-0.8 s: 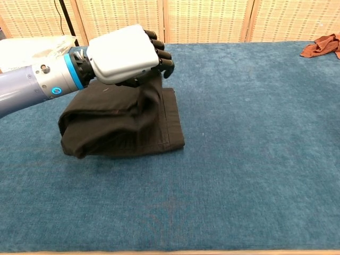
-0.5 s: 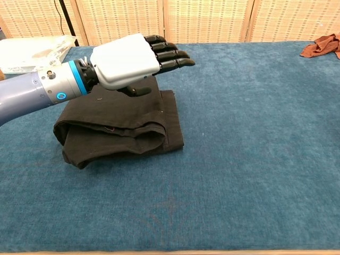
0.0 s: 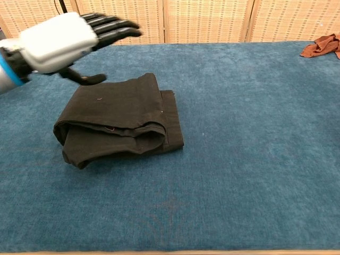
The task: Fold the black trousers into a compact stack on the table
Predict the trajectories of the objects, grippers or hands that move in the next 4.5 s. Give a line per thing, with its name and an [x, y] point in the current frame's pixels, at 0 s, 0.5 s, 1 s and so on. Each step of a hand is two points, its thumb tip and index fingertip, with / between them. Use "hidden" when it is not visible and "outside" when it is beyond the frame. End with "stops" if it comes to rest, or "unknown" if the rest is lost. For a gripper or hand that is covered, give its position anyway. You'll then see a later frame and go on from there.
black trousers: [120, 121] [120, 121] [120, 121] [122, 121] [127, 119] [121, 118] [58, 133] [14, 144] [12, 146] [10, 147]
left robot hand: [105, 78]/[141, 34] [73, 105]/[108, 66] [59, 127]/[94, 90] [67, 137]/[103, 103] [76, 129]/[103, 105] [70, 118]/[94, 102] outside outside outside outside

